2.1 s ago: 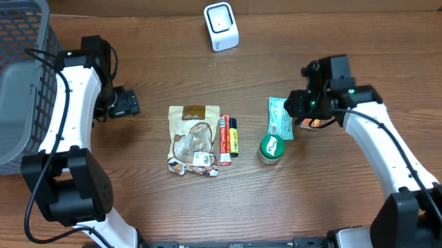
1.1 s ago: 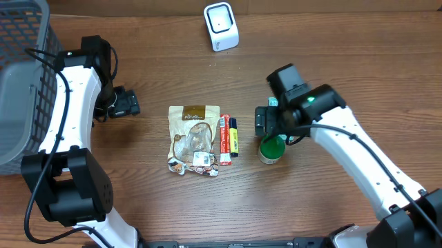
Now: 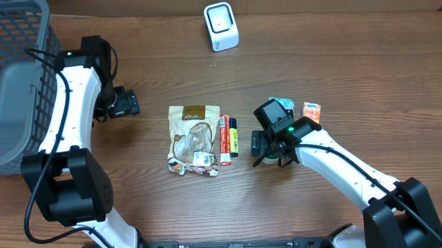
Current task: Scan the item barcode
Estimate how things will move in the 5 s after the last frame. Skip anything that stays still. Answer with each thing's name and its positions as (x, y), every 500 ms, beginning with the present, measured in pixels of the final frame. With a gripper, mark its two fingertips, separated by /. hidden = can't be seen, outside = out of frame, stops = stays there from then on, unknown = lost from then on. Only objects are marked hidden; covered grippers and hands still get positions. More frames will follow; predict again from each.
white jar with green lid: (271, 149) (271, 149) hidden hidden (268, 150) (270, 154) (271, 158) stops
robot's right gripper: (259, 147)/(291, 148) (255, 147)/(288, 146) (259, 158)/(283, 156) (256, 157)/(283, 155) (257, 144)/(283, 143) (263, 151)/(284, 150) (260, 157)/(285, 155) (260, 156)/(293, 153) (261, 156)/(291, 154) (259, 156)/(286, 155) (260, 161)/(285, 159)

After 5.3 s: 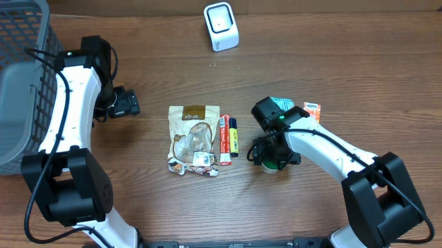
white jar with green lid: (271, 158) (271, 158) (271, 158) (271, 158) (271, 159) (272, 159) (270, 159) (260, 166) (249, 173) (241, 179) (242, 182)
robot's right gripper: (260, 161)/(285, 160) (260, 162)/(286, 161) (260, 163)/(285, 162) (259, 161)/(284, 160) (261, 161)/(280, 161) (264, 166)/(284, 165) (255, 157)/(276, 157) (236, 173)/(256, 178) (226, 178)/(245, 189) (226, 180)/(245, 193) (225, 182)/(245, 196)

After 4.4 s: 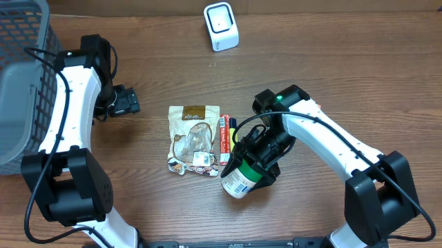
white jar with green lid: (241, 178) (242, 182) (241, 182) (242, 183) (239, 171) (237, 143) (238, 119) hidden (217, 29) (225, 18) (228, 14)
robot's right gripper: (226, 179)/(244, 191) (226, 182)/(245, 196) (225, 181)/(244, 196) (225, 183)/(244, 200) (217, 169)/(234, 183) (222, 144)/(239, 147) (224, 103)/(244, 104) (213, 44)/(233, 39) (206, 31)/(224, 25) (224, 17)/(242, 13) (216, 6)/(234, 1)

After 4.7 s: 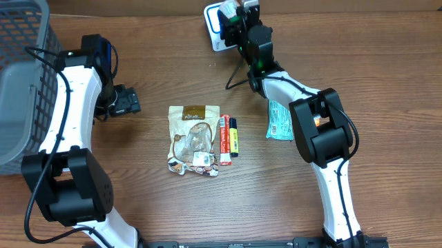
white jar with green lid: (231, 12) (227, 15) (223, 19) (276, 30) (352, 52) (363, 97) (360, 105) stops
robot's right gripper: (220, 12)/(238, 7) (215, 8)/(233, 3) (214, 17)/(230, 12) (244, 8)/(263, 6) (346, 59)/(364, 69) (357, 90)/(374, 100) (348, 99)/(376, 115) (365, 50)/(394, 67) (308, 100)/(325, 106) (279, 135)/(291, 138) (257, 148)/(273, 151)

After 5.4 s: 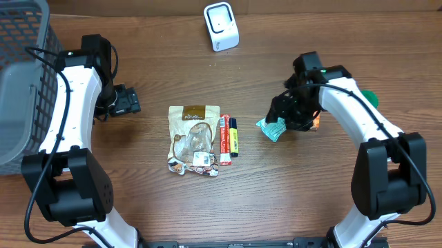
teal packet: (278, 123) (280, 122) (280, 122) (280, 124) (280, 124) (280, 124) (278, 124) (270, 111) (255, 58) (235, 36) hidden
robot's right gripper: (268, 121)/(286, 126) (278, 113)/(298, 117) (272, 131)/(288, 137) (256, 131)/(270, 137) (284, 111)/(301, 115) (286, 119)/(304, 121) (285, 126)/(296, 127) (283, 102)/(284, 102) (266, 58)/(267, 58) (248, 40)/(249, 40) (246, 4)/(247, 4)

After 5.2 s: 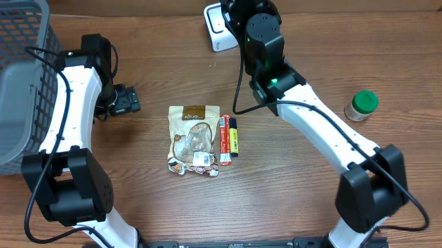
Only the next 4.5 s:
white jar with green lid: (361, 105) (361, 105) (361, 105) (361, 105) (361, 105) (361, 105) (361, 105) (364, 106) (376, 111) (384, 114)
teal packet: hidden (233, 4) (224, 3) (229, 3) hidden (300, 35) (349, 68) (343, 87) (350, 99) (354, 107)
robot's right gripper: outside (236, 5)/(236, 5) outside (235, 4)/(236, 4) outside (327, 41)/(328, 41) (370, 69)/(370, 69) (351, 98)/(351, 99) (359, 106)/(360, 107) (360, 96)/(376, 116)

